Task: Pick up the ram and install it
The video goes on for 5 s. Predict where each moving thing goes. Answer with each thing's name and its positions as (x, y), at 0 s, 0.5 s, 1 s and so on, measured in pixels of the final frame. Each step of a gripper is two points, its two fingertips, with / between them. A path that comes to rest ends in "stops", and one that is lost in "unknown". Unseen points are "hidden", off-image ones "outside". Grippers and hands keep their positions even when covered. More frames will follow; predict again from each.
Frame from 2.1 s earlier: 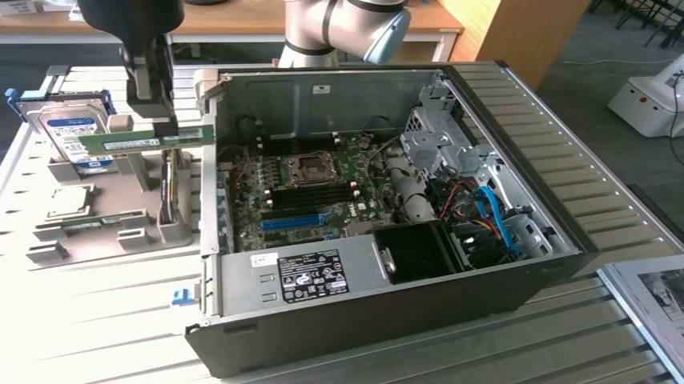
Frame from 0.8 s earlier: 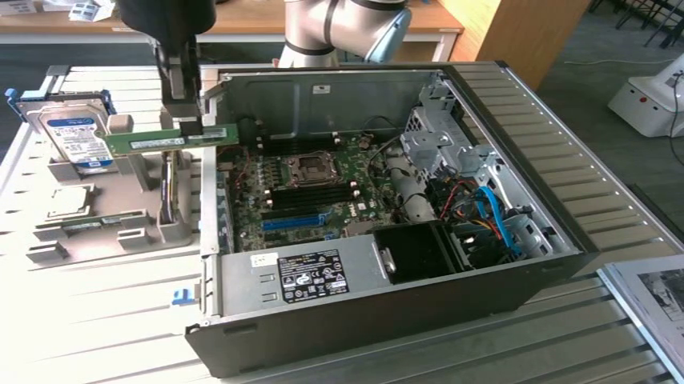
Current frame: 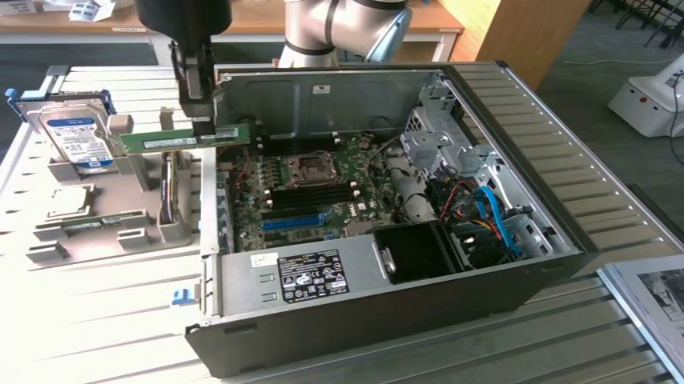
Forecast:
green RAM stick: (186, 139) (194, 139) (203, 139) (211, 139) (220, 139) (229, 138) (238, 138) (248, 138) (258, 138) (267, 138) (275, 138)
black robot gripper: (204, 134)/(205, 129) (213, 134)/(214, 129) (222, 134)/(222, 129) (230, 134)/(231, 129) (239, 134)/(239, 129) (248, 134)/(248, 129) (258, 134)/(258, 129) (268, 134)/(268, 129) (277, 134)/(277, 129) (287, 134)/(286, 129) (296, 134)/(295, 129)

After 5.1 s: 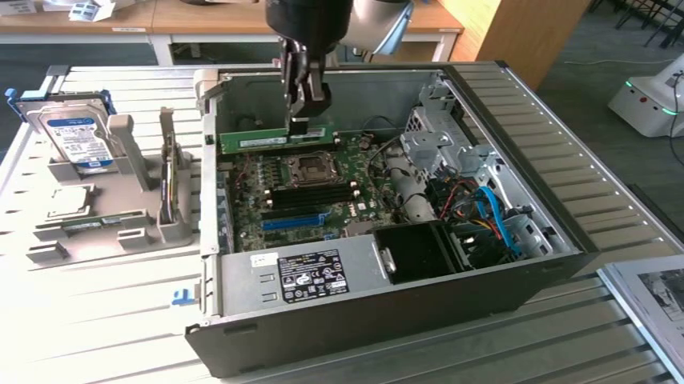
green RAM stick: (277, 139) (285, 139) (293, 140) (300, 140) (307, 140) (313, 140) (316, 140) (319, 140) stops
black robot gripper: (298, 134)/(297, 129) (306, 135)/(305, 130) (315, 135)/(313, 130) (321, 135)/(320, 130) (328, 135)/(327, 130) (334, 135)/(333, 130) (337, 135)/(336, 130) (340, 135)/(339, 130) stops

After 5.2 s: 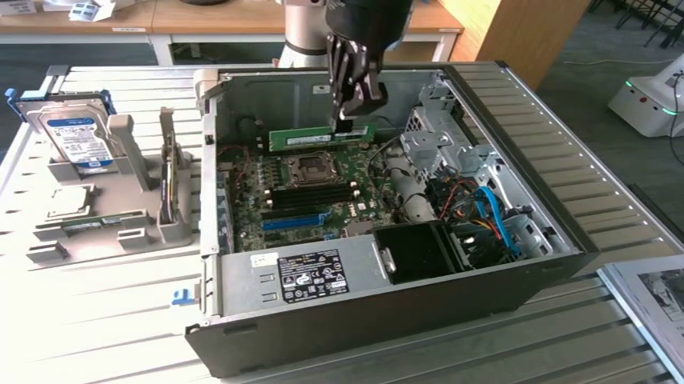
green RAM stick: (322, 138) (321, 135) (320, 133) (319, 130) (319, 128) (318, 125) (318, 123) (317, 120) (316, 118) stops
black robot gripper: (343, 133)/(342, 128) (342, 131)/(341, 126) (342, 128)/(341, 123) (341, 126)/(340, 121) (340, 124)/(339, 118) (339, 121)/(338, 116) (339, 119)/(337, 113) (338, 116)/(337, 111) (337, 114)/(336, 108) stops

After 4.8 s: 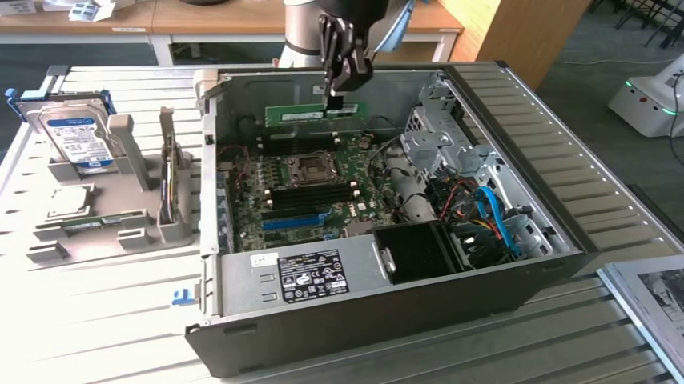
black robot gripper: (335, 110)/(333, 105) (334, 108)/(333, 103) (333, 107)/(332, 102) (333, 109)/(332, 103) (333, 110)/(332, 105) (333, 113)/(332, 107) (333, 115)/(332, 110) (333, 118)/(332, 113) (332, 121)/(331, 116) stops

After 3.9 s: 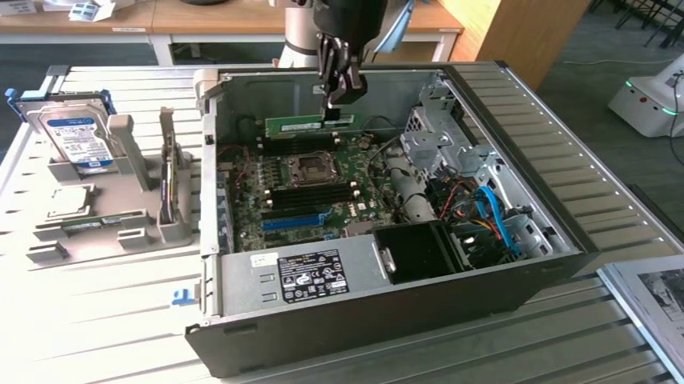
green RAM stick: (314, 124) (314, 126) (314, 127) (313, 129) (313, 131) (313, 133) (313, 137) (313, 141) (313, 145) (312, 149) (312, 153)
black robot gripper: (332, 121)/(331, 115) (332, 122)/(331, 117) (332, 124)/(331, 118) (332, 125)/(331, 120) (331, 127)/(330, 121) (331, 130)/(330, 124) (330, 133)/(329, 128) (330, 137)/(329, 132) (330, 142)/(329, 136) (329, 146)/(328, 140) (329, 150)/(328, 145)

